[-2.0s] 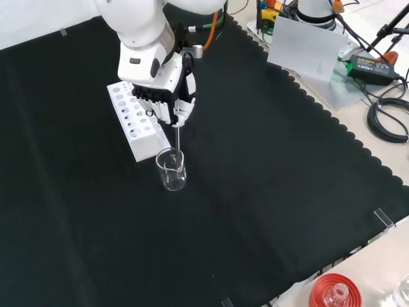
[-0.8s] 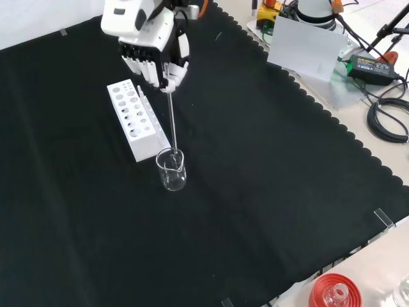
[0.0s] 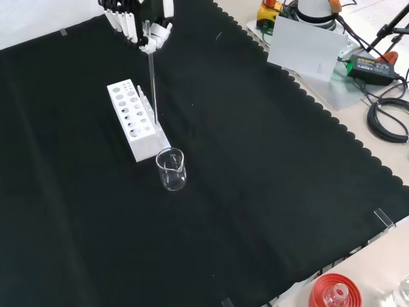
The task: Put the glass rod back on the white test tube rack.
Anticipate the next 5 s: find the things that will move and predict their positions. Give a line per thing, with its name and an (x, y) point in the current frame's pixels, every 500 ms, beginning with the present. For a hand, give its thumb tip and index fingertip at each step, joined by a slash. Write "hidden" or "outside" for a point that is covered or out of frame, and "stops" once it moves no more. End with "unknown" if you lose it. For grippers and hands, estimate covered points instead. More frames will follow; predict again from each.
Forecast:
glass rod: (152, 72) (146, 58) (136, 42) (131, 36) (133, 33) (136, 30) (141, 35) (141, 47) (138, 54) (135, 59) (130, 62)
white robot hand: (153, 42)/(149, 50) (147, 24)/(142, 33) (139, 8)/(132, 17) (134, 3)/(127, 12) (136, 1)/(129, 9) (138, 0)/(131, 7) (142, 6)/(135, 13) (142, 17)/(135, 25) (138, 25)/(132, 33) (134, 30)/(128, 38) (129, 34)/(122, 42)

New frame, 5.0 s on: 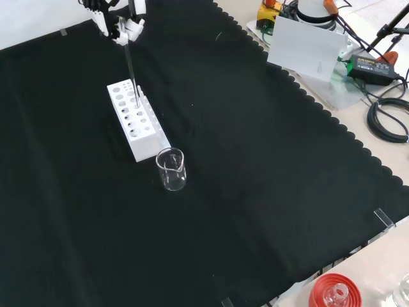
glass rod: (130, 62) (125, 67) (123, 70) (124, 68) (128, 67) (129, 70) (129, 72) (127, 69) (129, 71) (130, 77) (131, 82)
white robot hand: (129, 34)/(122, 42) (125, 41)/(118, 49) (123, 45)/(116, 54) (125, 41)/(117, 50) (128, 39)/(121, 48) (130, 44)/(122, 52) (129, 46)/(121, 54) (129, 43)/(121, 52) (130, 45)/(123, 54) (130, 52)/(123, 60) (130, 59)/(124, 68)

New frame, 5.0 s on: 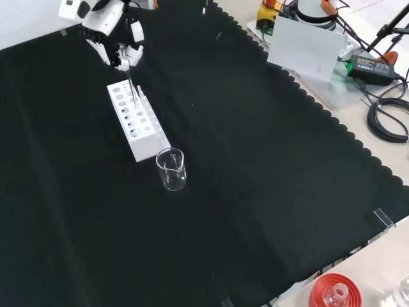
glass rod: (131, 82) (130, 93) (131, 97) (132, 98) (132, 95) (134, 93) stops
white robot hand: (130, 59)/(124, 68) (128, 71)/(122, 79) (129, 77)/(123, 85) (129, 77)/(124, 86) (130, 74)/(124, 81) (135, 70)/(123, 82) (137, 61)/(122, 75) (137, 49)/(120, 63) (137, 35)/(119, 49) (135, 21)/(118, 35) (134, 12)/(114, 25)

